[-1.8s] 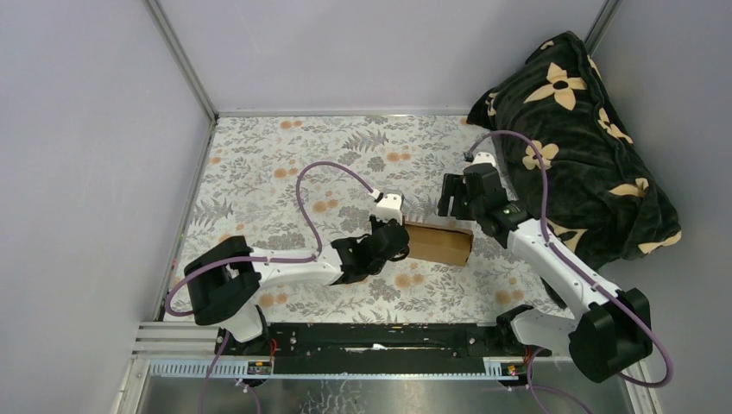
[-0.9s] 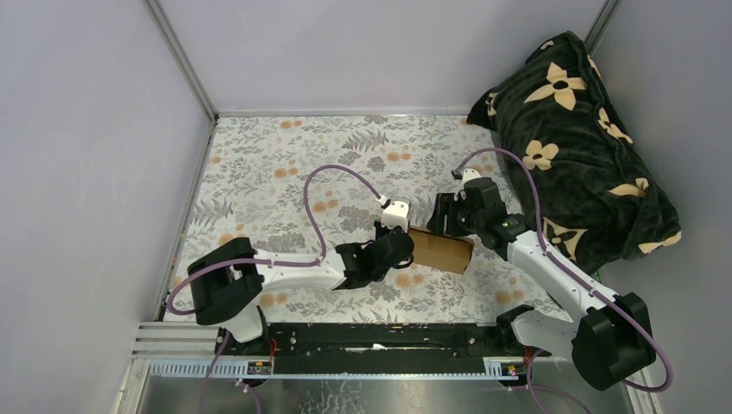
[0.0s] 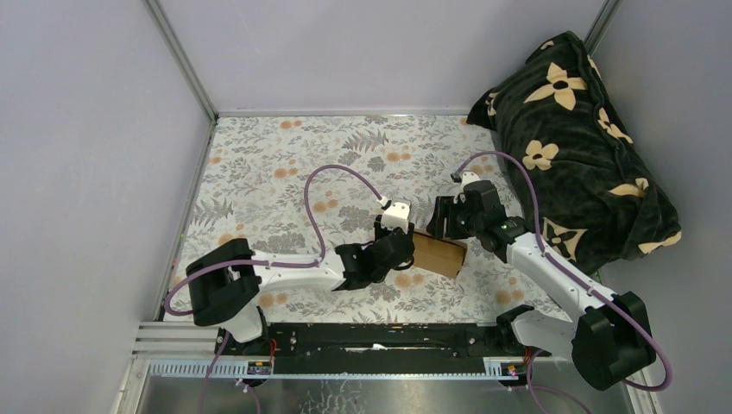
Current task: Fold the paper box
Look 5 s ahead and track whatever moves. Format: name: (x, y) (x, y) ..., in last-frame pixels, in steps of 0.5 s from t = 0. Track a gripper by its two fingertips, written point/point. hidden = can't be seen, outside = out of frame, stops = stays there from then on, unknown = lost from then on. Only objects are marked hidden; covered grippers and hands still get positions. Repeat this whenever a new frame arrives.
brown cardboard box: (433, 253) (431, 253) (429, 253) (429, 253) (429, 253) (430, 255) (424, 257) (418, 257) stops
robot's left gripper: (394, 233)/(408, 237) (393, 232)/(409, 236) (386, 232)/(392, 233) (395, 280)/(395, 280) (391, 267)/(393, 267) (402, 263)/(403, 263) (399, 251)/(400, 251) (401, 245)/(402, 245) (402, 244)/(403, 245) (403, 243)/(403, 243) (400, 232)/(401, 232)
robot's right gripper: (428, 228)/(446, 226) (427, 228)/(445, 227) (426, 229)/(444, 227) (426, 228)/(443, 226) (427, 230)/(442, 228) (428, 234)/(441, 233) (426, 237)/(439, 235) (422, 242)/(434, 239) stops

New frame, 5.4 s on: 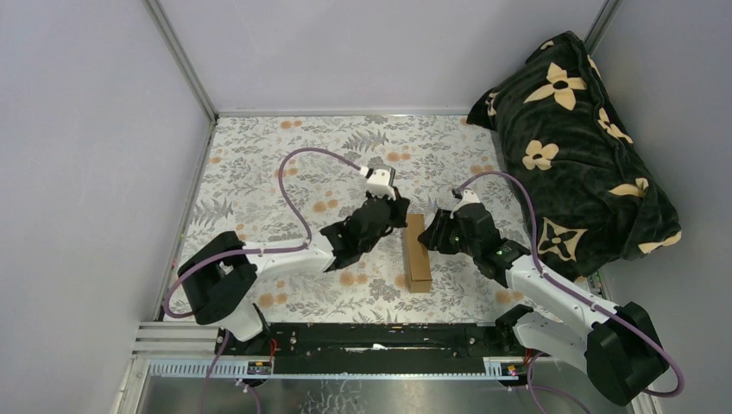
brown cardboard box: (416, 253) (416, 253) (416, 253) (416, 253) (416, 253) (416, 253) (415, 253) (414, 253) (413, 252) (415, 248) (410, 239)
robot's left gripper: (406, 198)/(406, 198) (422, 201)/(422, 201) (419, 206)/(419, 206) (419, 208)/(419, 208) (419, 209)/(419, 209) (420, 207)/(420, 207) (420, 207)/(420, 207) (420, 207)/(420, 207) (419, 207)/(419, 207) (411, 210)/(411, 210) (399, 219)/(399, 219)
robot's right gripper: (420, 239)/(430, 239) (419, 238)/(429, 239) (419, 238)/(429, 238) (419, 237)/(429, 238) (424, 246)/(435, 246) (420, 267)/(429, 265) (413, 268)/(419, 266) (407, 273)/(412, 271) (406, 273)/(411, 271) (415, 267)/(422, 265) (427, 247)/(437, 245)

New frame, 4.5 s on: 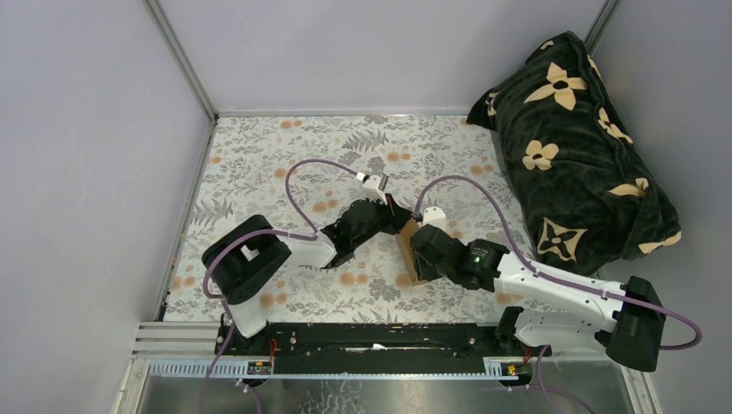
brown cardboard box: (415, 248) (410, 238) (413, 245) (412, 245) (408, 242) (402, 239) (396, 236) stops
robot's left gripper: (410, 211)/(410, 211) (399, 219)/(399, 219) (400, 233)/(400, 233) (396, 232)/(396, 232) (394, 230)/(394, 230) (387, 237)/(388, 237) (362, 194)/(366, 194) (362, 210)/(362, 210) (366, 213)/(366, 213) (366, 223)/(366, 223) (360, 216)/(362, 216)
robot's right gripper: (416, 266)/(424, 264) (427, 246)/(437, 245) (416, 236)/(426, 233) (421, 235)/(431, 232) (422, 250)/(430, 248) (414, 235)/(423, 233) stops

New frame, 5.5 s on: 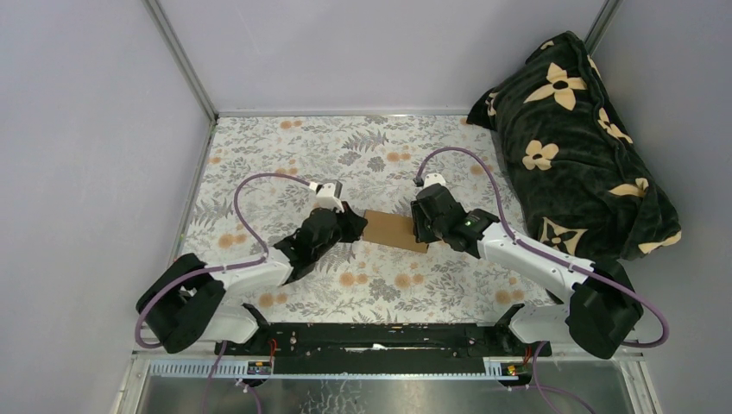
brown cardboard box: (396, 231) (391, 228) (385, 226) (383, 222) (383, 222) (383, 222) (382, 221) (381, 221) (382, 225) (384, 233) (384, 233)
robot's left gripper: (366, 222)/(367, 222) (357, 223)/(359, 223) (362, 232)/(363, 232) (363, 223)/(366, 224) (353, 200)/(361, 200) (334, 202)/(344, 201) (338, 214)/(346, 214) (341, 216)/(348, 215) (341, 225)/(348, 225) (336, 229)/(344, 228) (338, 213)/(347, 212)
robot's right gripper: (415, 231)/(423, 230) (413, 230)/(422, 228) (407, 225)/(416, 223) (398, 219)/(409, 216) (408, 201)/(423, 197) (422, 214)/(434, 213) (422, 218)/(433, 218) (417, 218)/(427, 219) (415, 225)/(425, 224) (426, 227)/(439, 226) (417, 214)/(429, 213)

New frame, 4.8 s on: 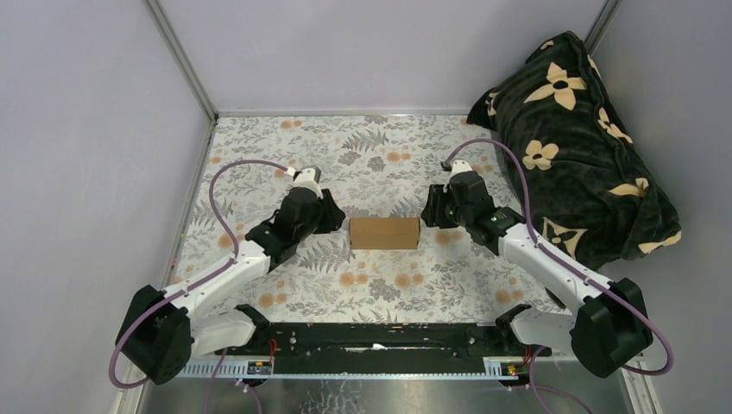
robot's left gripper: (335, 215)/(344, 214) (342, 220)/(351, 219) (352, 227)/(359, 227) (355, 240)/(362, 240) (352, 269)/(360, 269) (352, 266)/(362, 266) (346, 236)/(359, 236) (314, 202)/(345, 201) (272, 228)/(302, 220) (258, 205)/(288, 199) (257, 200)/(286, 196)
robot's right gripper: (422, 215)/(434, 214) (410, 224)/(422, 222) (409, 230)/(421, 228) (414, 237)/(424, 235) (416, 273)/(426, 271) (409, 268)/(422, 266) (393, 245)/(420, 241) (405, 214)/(435, 208) (465, 217)/(496, 221) (484, 216)/(516, 223) (486, 207)/(517, 214)

